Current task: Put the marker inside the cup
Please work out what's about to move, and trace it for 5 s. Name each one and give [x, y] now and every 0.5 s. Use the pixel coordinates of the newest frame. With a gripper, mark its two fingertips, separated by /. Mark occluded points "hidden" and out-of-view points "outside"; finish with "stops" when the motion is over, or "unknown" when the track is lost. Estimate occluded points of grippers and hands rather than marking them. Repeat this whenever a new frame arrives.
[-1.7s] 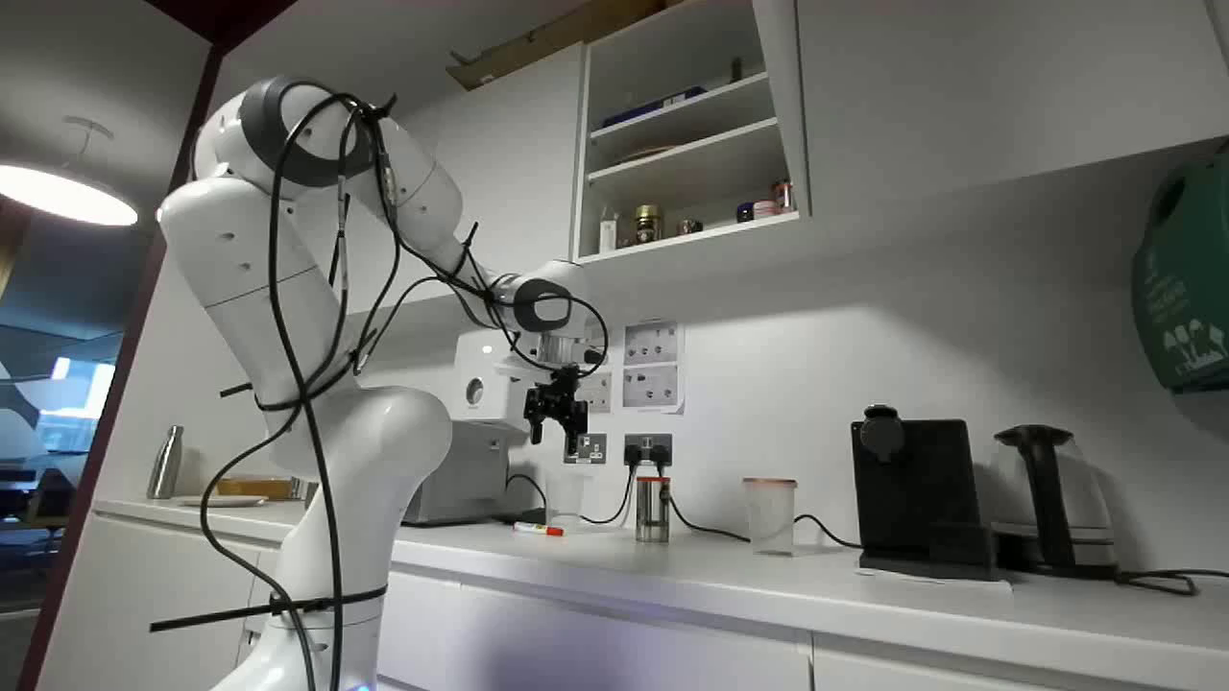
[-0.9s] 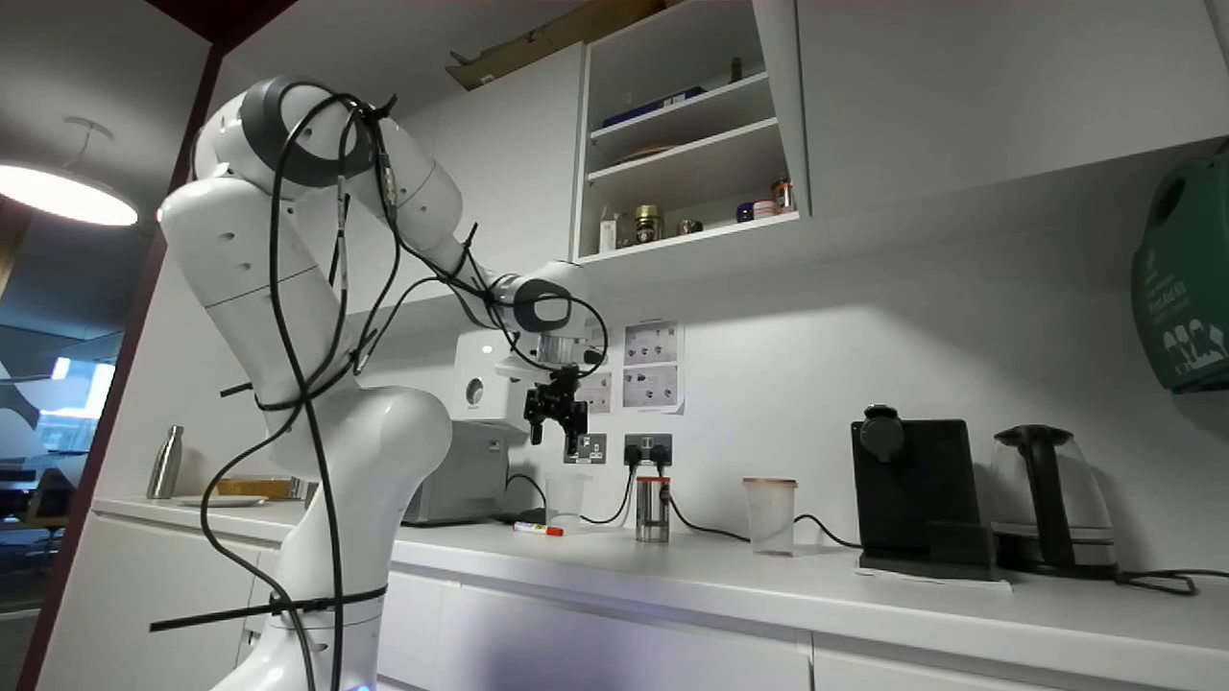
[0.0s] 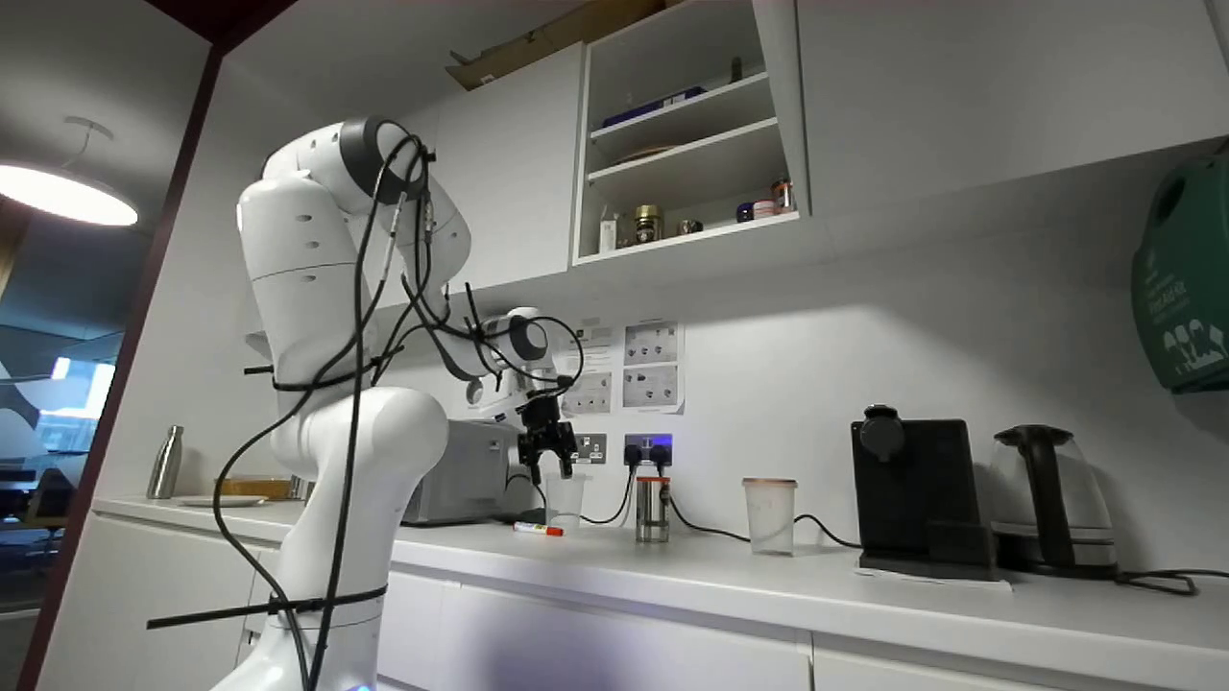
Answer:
gripper: [568, 479]/[539, 485] [571, 480]/[543, 487] [552, 489]/[523, 494] [543, 498]/[521, 501] [554, 508]/[539, 510] [551, 503]/[535, 502] [549, 505]/[534, 505] [537, 512]/[528, 513] [534, 514]/[534, 512] [530, 521]/[535, 518] [531, 527]/[538, 524]

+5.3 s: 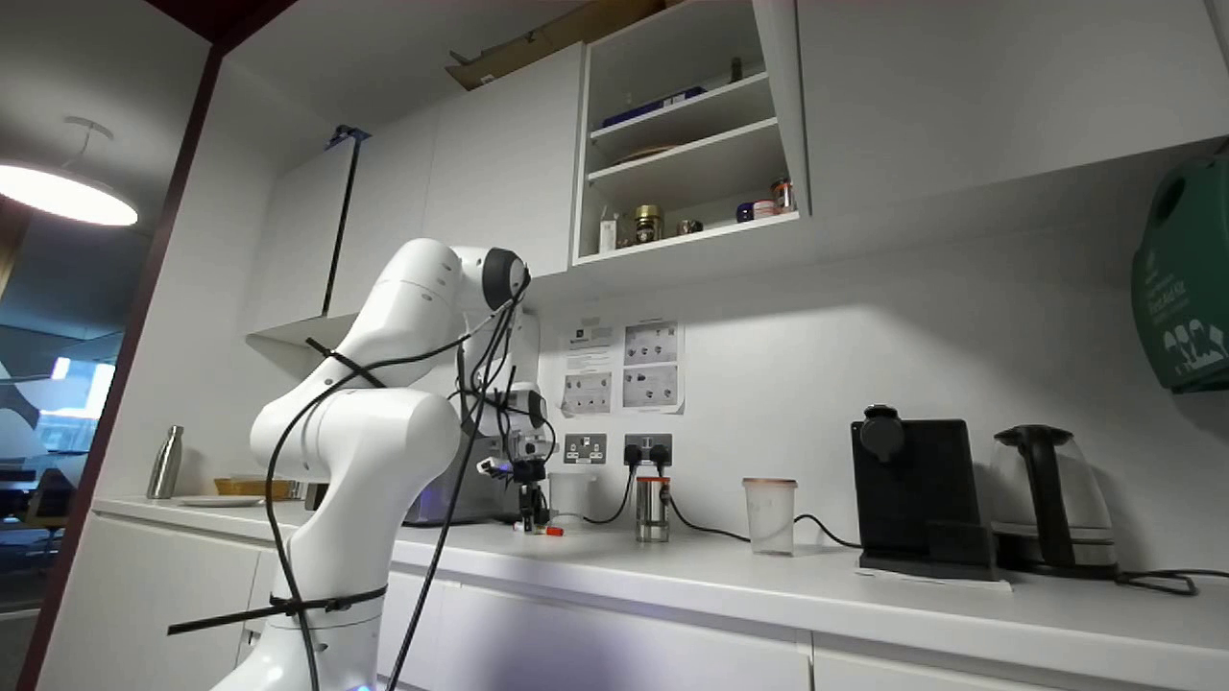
white marker with orange cap: [540, 530] [541, 529] [544, 528] [545, 528] [549, 513] [551, 491] [556, 480] [561, 470] [565, 462] [570, 457] [577, 455]
gripper: [531, 534]/[538, 531] [535, 533]/[540, 530] [539, 532]/[540, 531] [540, 532]/[542, 531] [545, 518]/[546, 517] [546, 497]/[547, 496] [551, 482]/[551, 482] [559, 472]/[558, 473] [565, 465]/[564, 466] [572, 458]/[570, 460] [579, 459]/[578, 461]

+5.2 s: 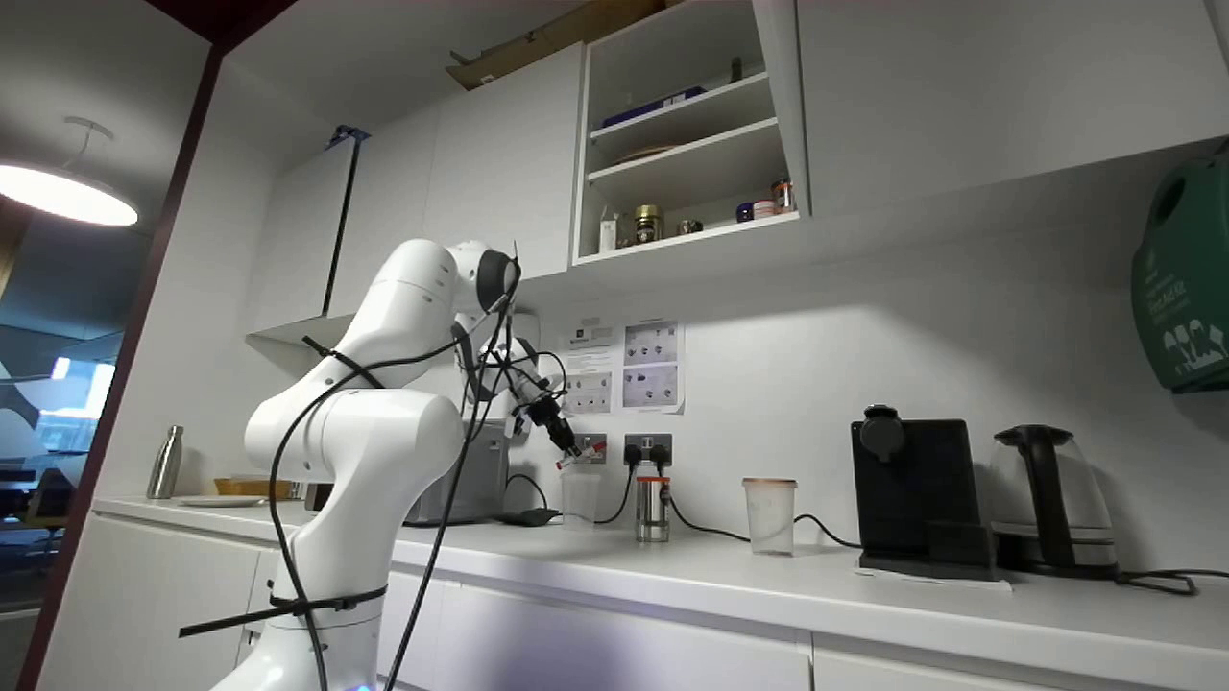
white marker with orange cap: [580, 455] [587, 453] [592, 458] [595, 461] [595, 463] [595, 464] [595, 464] [585, 483] [572, 505] [577, 505] [582, 505]

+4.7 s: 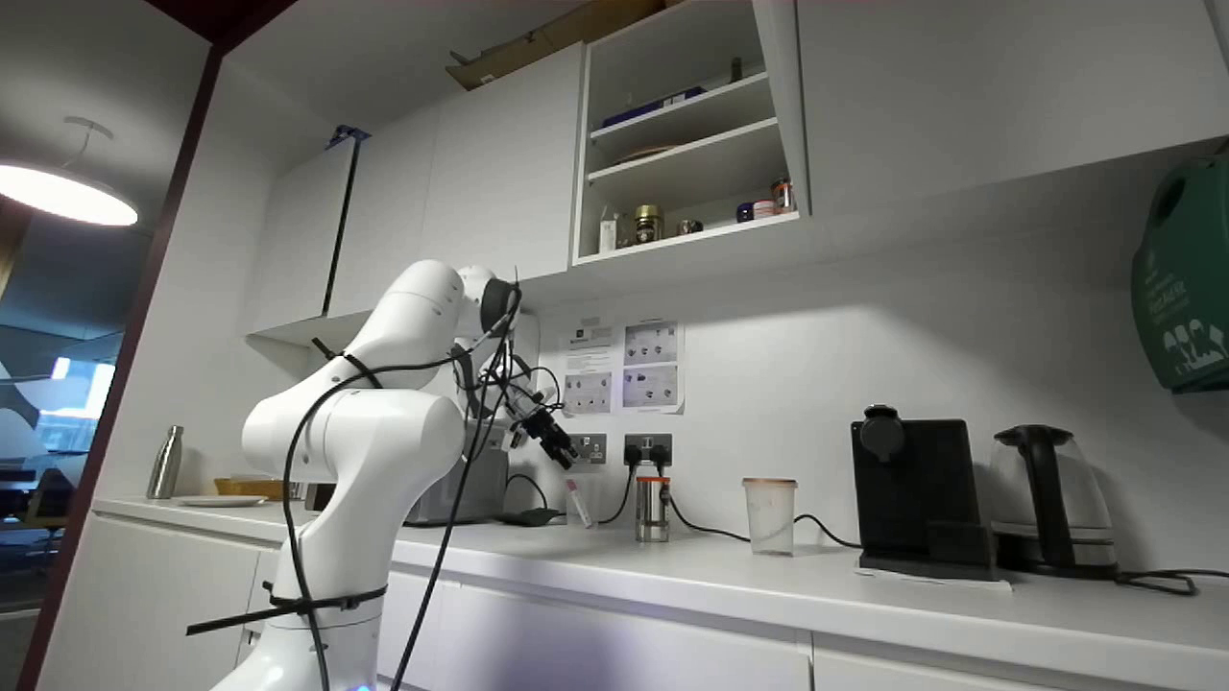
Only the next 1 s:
gripper: [578, 459]/[570, 467] [565, 449]/[554, 450] [557, 457]/[546, 454]

